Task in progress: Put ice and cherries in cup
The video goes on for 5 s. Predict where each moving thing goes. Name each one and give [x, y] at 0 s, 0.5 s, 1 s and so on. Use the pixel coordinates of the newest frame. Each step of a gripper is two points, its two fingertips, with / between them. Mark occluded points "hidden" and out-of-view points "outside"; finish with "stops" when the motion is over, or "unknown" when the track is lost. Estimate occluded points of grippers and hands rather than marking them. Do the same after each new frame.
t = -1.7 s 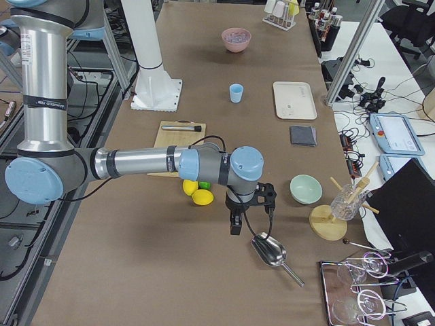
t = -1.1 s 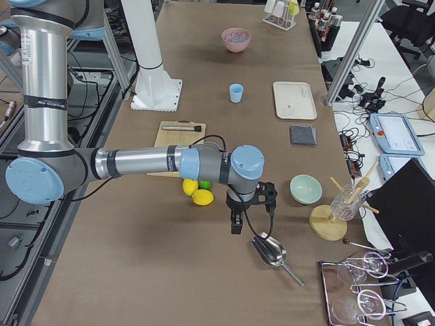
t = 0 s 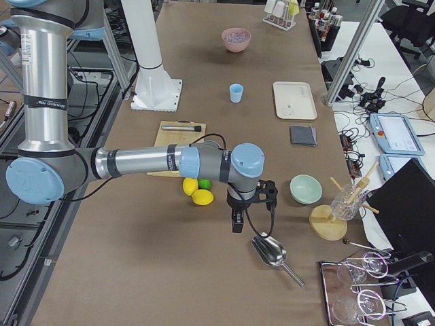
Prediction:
robot's left gripper: outside outside/[248, 1] [251, 11]/[246, 16] [244, 30]/[238, 35] [240, 35]/[235, 40] [239, 38]/[236, 41] stops

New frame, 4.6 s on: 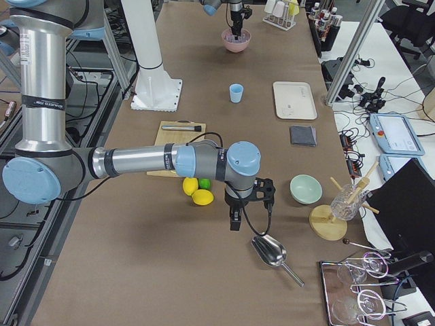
clear ice cube: [237, 39] [237, 39] [237, 39] [237, 39] [237, 39] [237, 38] [243, 30] [251, 32] [246, 56] [242, 70] [239, 78]
robot's left gripper: [239, 38]/[236, 42] [239, 39]/[236, 42] [238, 39]/[236, 42] [238, 39]/[235, 43] [238, 41]/[236, 43] [238, 40]/[237, 42] [244, 31]/[243, 33] [253, 33]/[252, 34] [246, 61]/[245, 62] [241, 78]/[240, 79] [239, 83]/[237, 84]

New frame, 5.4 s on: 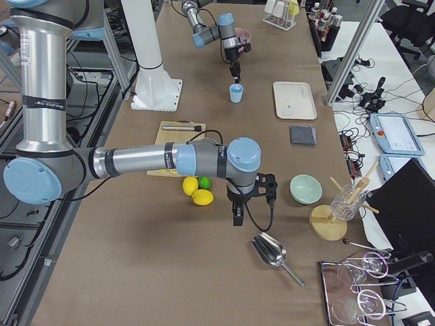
robot's left gripper: [238, 84]/[237, 86] [240, 77]/[236, 82] [247, 50]/[243, 57] [248, 31]/[243, 37] [245, 32]/[241, 38] [244, 34]/[240, 39] [242, 35]/[237, 40] [239, 37]/[235, 41] [238, 39]/[234, 43] [236, 42]/[232, 46] [236, 43]/[232, 47]

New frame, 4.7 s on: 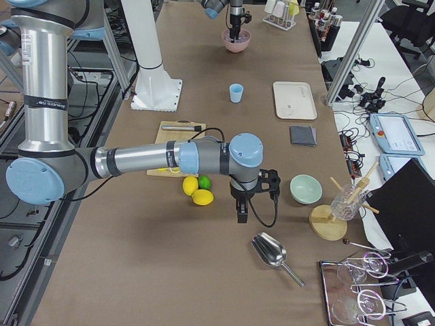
clear ice cube: [233, 41] [233, 41] [233, 42] [233, 41] [238, 36] [244, 31] [252, 35] [242, 71] [239, 83] [238, 85] hidden
robot's left gripper: [236, 42]/[232, 46] [235, 45]/[232, 48] [234, 47]/[232, 48] [233, 46]/[232, 47] [237, 39]/[236, 40] [246, 30]/[245, 31] [253, 38]/[253, 38] [242, 75]/[241, 75] [240, 85]/[239, 86] [240, 86]/[239, 87] [243, 78]/[240, 82]

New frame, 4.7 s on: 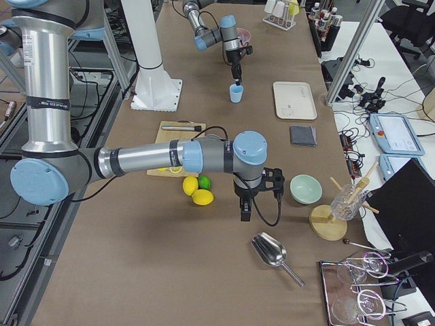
robot's left gripper: [240, 85]/[239, 87] [244, 71]/[242, 75] [246, 40]/[243, 44] [247, 23]/[244, 28] [246, 24]/[242, 29] [242, 25]/[240, 29] [239, 28]/[241, 32] [237, 31]/[241, 36] [232, 35]/[238, 40] [228, 39]/[234, 44] [227, 41]/[231, 45]
robot's right gripper: [245, 194]/[245, 218] [247, 192]/[248, 216] [250, 189]/[251, 213] [253, 185]/[254, 208] [253, 183]/[254, 206] [253, 183]/[255, 206] [253, 182]/[255, 204] [255, 180]/[257, 202] [256, 178]/[259, 200] stops

